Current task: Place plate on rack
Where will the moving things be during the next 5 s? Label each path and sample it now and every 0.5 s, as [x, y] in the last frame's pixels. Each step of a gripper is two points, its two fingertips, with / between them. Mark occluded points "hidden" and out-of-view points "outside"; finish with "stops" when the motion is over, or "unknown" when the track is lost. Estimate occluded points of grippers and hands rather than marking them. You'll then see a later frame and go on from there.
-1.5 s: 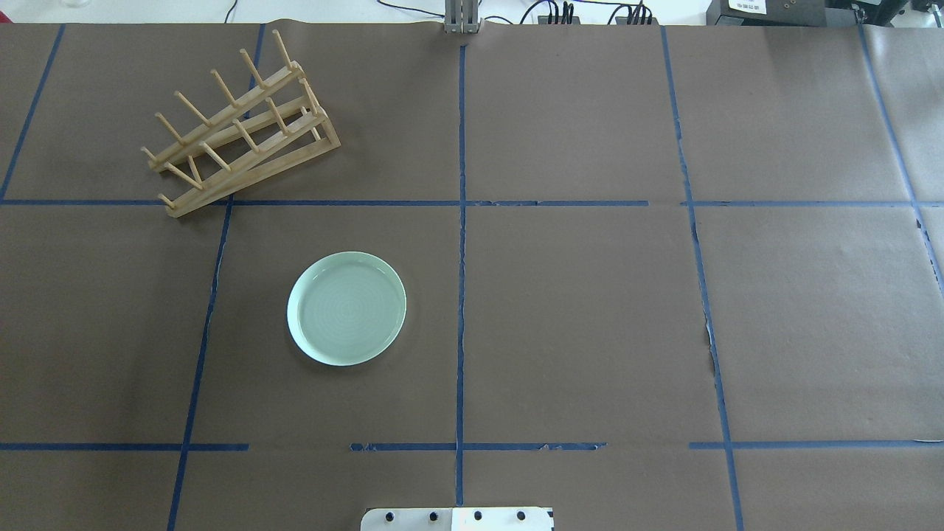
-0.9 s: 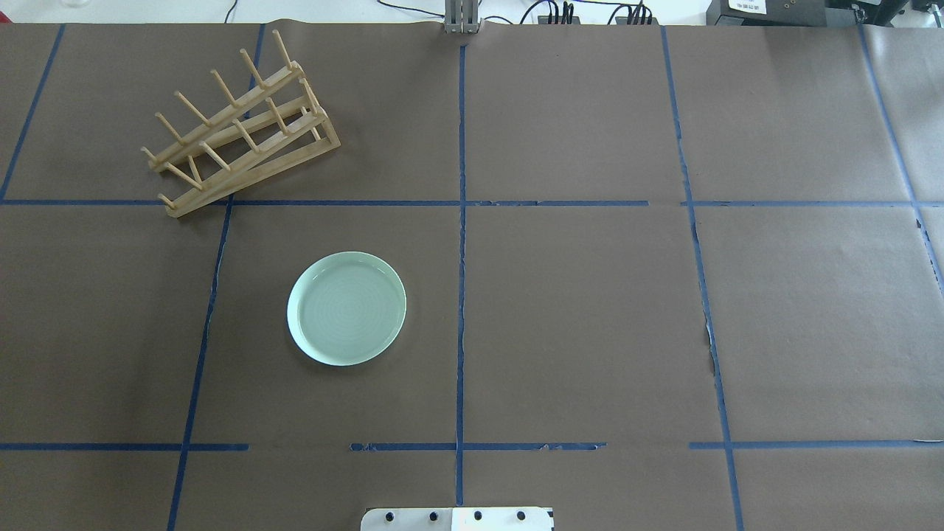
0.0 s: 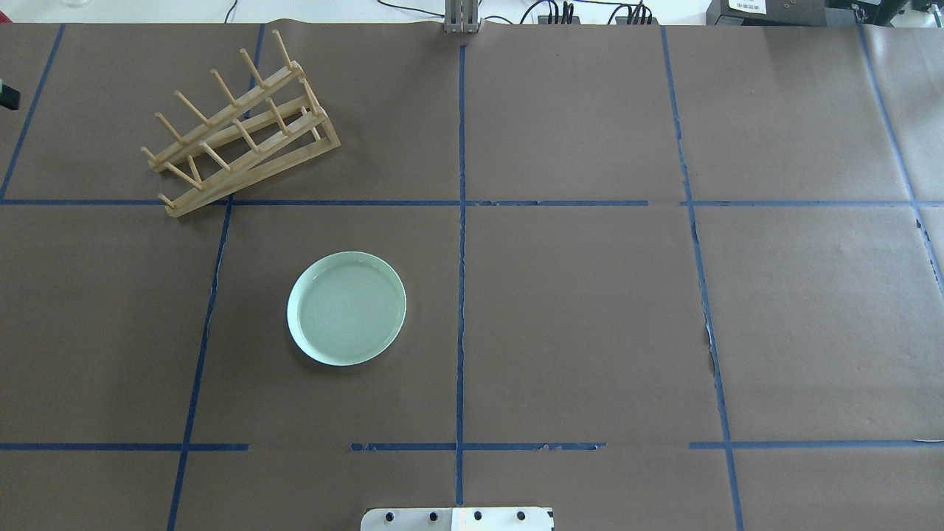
pale green plate: [347, 308] [347, 308] [347, 308] [347, 308] [347, 308] [347, 308] [347, 308] [347, 308] [346, 309] [333, 296] [303, 239]
robot's left gripper: outside/[17, 103] [122, 131]/[188, 119] [235, 176]/[300, 166] [313, 241]/[374, 234] [350, 288]/[407, 283] [363, 293]/[416, 289] [369, 300]/[417, 297] [377, 308]/[417, 306] [392, 308]/[406, 308] [396, 301]/[397, 301] [364, 223]/[366, 223]

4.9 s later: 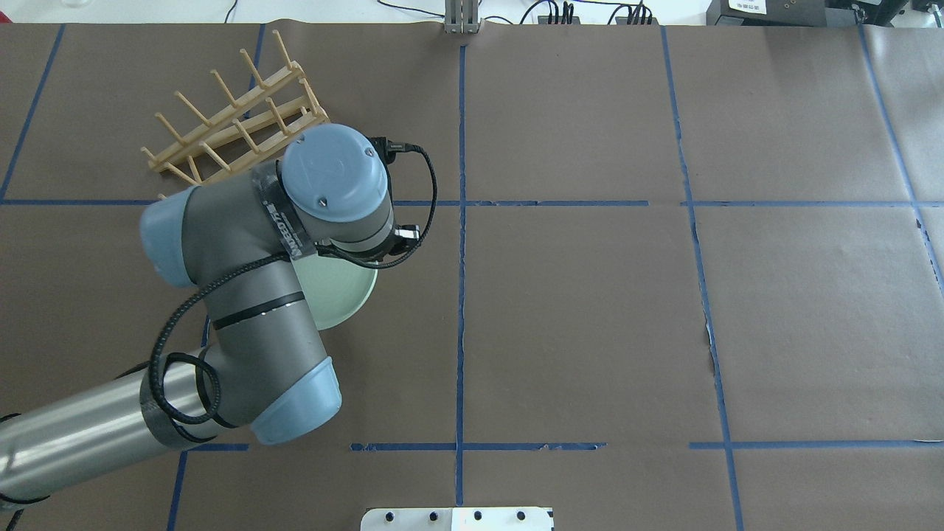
pale green plate: [311, 267] [283, 170] [255, 73] [241, 5] [250, 4] [247, 4] [251, 13] [258, 22] [263, 34] [268, 47] [275, 59]
robot's left gripper: [376, 256]/[378, 256] [316, 114]/[317, 114] outside outside outside outside outside outside outside [261, 10]/[261, 8] [255, 28]/[262, 9]

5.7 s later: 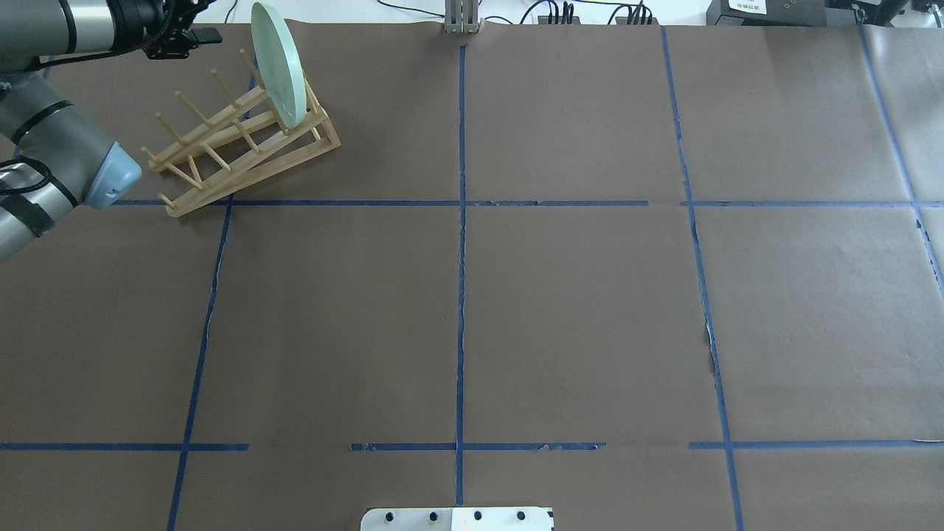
robot's left gripper: [219, 33]/outside [145, 16]/outside [44, 59]/[106, 56] outside/[22, 101] outside outside outside outside outside stops

